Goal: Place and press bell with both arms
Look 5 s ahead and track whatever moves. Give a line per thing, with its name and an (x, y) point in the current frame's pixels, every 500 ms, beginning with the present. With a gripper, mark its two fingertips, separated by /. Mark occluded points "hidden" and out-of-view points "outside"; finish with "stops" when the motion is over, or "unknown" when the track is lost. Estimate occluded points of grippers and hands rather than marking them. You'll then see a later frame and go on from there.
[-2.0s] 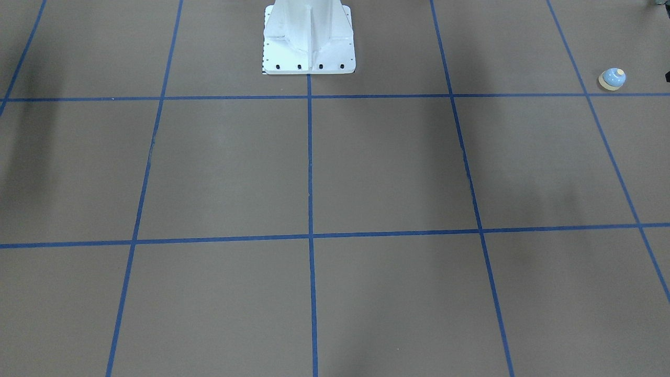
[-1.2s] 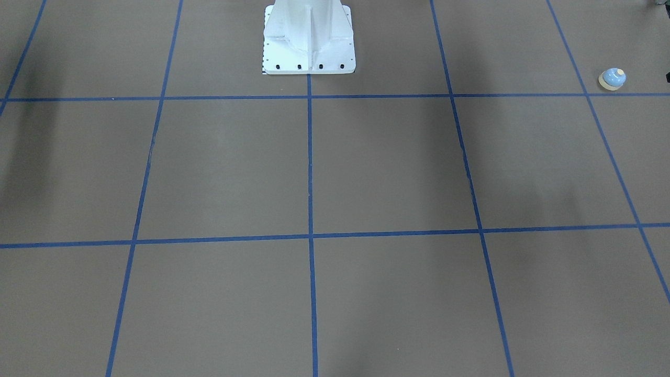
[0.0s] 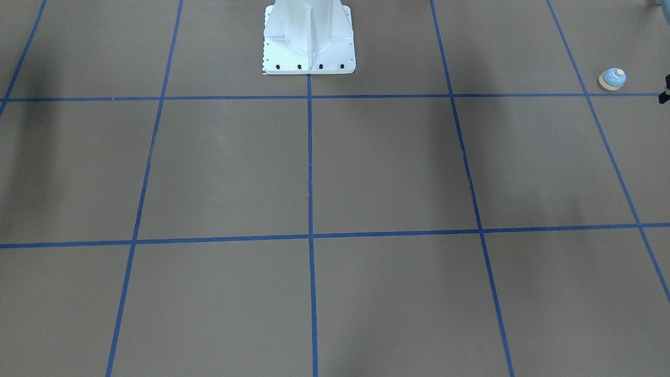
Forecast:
light blue bell: (612, 79) (612, 79) (612, 79) (612, 79) (612, 79) (612, 79) (612, 79) (609, 80) (599, 84) (589, 89) (564, 107)
robot's left gripper: outside/(664, 101) outside/(639, 98) (665, 89)/(631, 82) (646, 82)/(617, 75) (629, 80)/(600, 74) (628, 81)/(599, 75) (626, 84)/(598, 78) (620, 84)/(600, 79) (616, 80)/(596, 74) (602, 88)/(581, 80) (573, 115)/(550, 108)

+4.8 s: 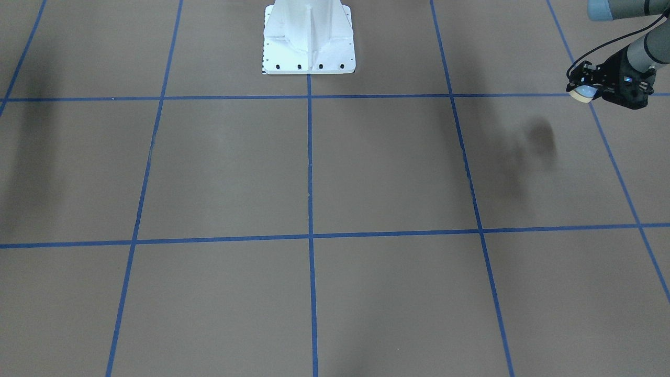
light blue bell: (583, 91) (538, 128) (461, 161) (374, 188) hidden hidden hidden (309, 220) stops
robot's left gripper: (588, 100)/(566, 93) (547, 136)/(522, 130) (442, 171)/(415, 169) (369, 203)/(342, 203) (337, 217)/(310, 219) (326, 213)/(300, 215) (329, 215)/(294, 216) (355, 233)/(315, 231) (449, 249)/(409, 241) (565, 236)/(523, 224) outside/(631, 180)
robot's right gripper: outside outside outside outside outside outside outside outside outside outside (41, 177)/outside

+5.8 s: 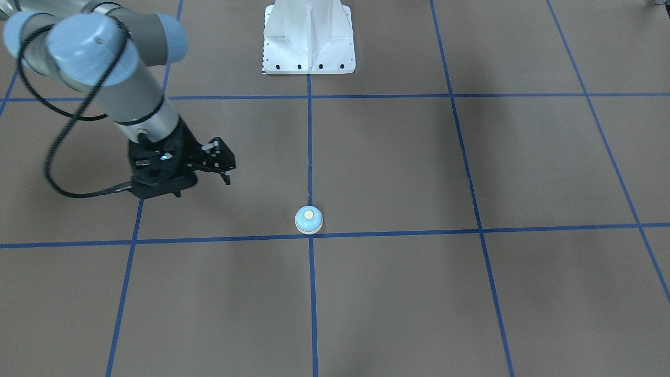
robot's right gripper: (245, 185)/(200, 196) (298, 201)/(269, 207) (301, 215)/(301, 215) (306, 215)/(306, 215) (311, 213)/(311, 213) (311, 213)/(311, 213) (312, 212)/(312, 212) (317, 213)/(310, 215) (301, 229)/(261, 237) (165, 258)/(115, 273) outside

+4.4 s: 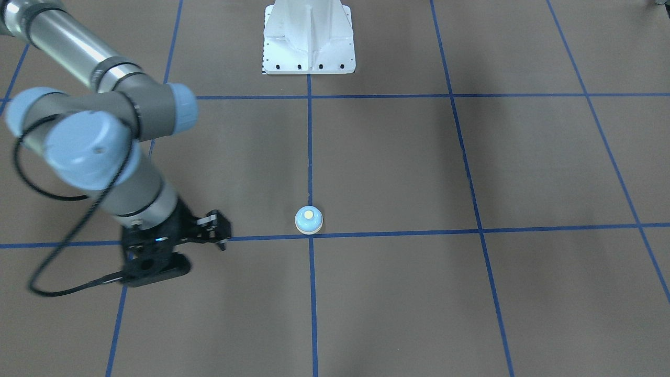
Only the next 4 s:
robot's right gripper: (206, 251)/(158, 264) (2, 265)/outside outside outside outside outside outside outside outside

